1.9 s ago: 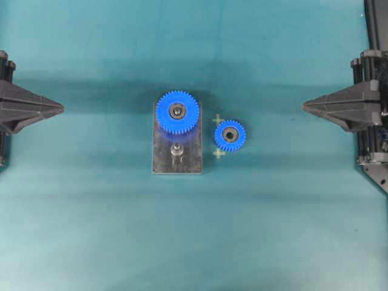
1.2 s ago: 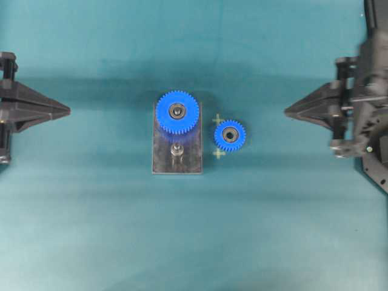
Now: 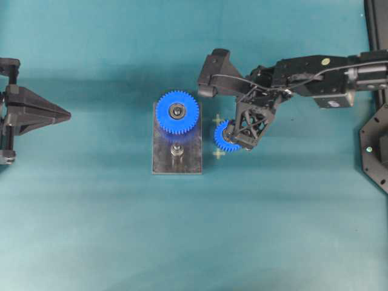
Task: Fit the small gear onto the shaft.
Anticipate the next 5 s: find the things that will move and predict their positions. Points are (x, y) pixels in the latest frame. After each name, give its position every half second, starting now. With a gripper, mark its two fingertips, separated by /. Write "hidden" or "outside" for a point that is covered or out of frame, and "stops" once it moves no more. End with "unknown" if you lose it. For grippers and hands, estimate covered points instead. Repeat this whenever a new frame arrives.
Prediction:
small blue gear: (230, 135) (230, 135) (230, 135) (213, 138) (192, 141) (178, 146) stops
robot's right gripper: (233, 136)/(243, 107) (232, 138)/(242, 109) (233, 137)/(242, 112) (233, 130)/(237, 118) (199, 134)/(203, 121) (181, 141)/(185, 127) (180, 142)/(183, 128) (179, 142)/(182, 128) (181, 148)/(188, 119) (200, 158)/(212, 136) (195, 132)/(196, 132)

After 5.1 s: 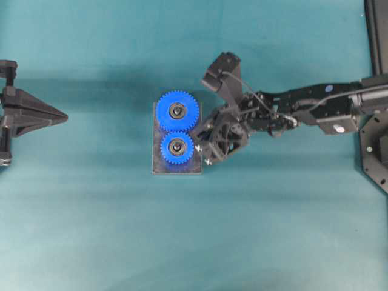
robot's left gripper: (69, 118)/(69, 120) (69, 118)/(69, 120) (69, 118)/(69, 120) (69, 118)/(69, 120) (68, 118)/(68, 119) (68, 118)/(68, 119) (67, 117)/(67, 119) (68, 117)/(68, 119) (67, 122)/(67, 124) (66, 126)/(66, 128) (66, 127)/(66, 129)
robot's right gripper: (195, 135)/(195, 135) (200, 174)/(200, 174) (182, 132)/(182, 132) (180, 135)/(181, 135) (193, 140)/(193, 140) (202, 145)/(202, 145) (194, 182)/(194, 182) (224, 170)/(224, 170) (261, 158)/(261, 158) (294, 132)/(294, 132) (319, 126)/(319, 126)

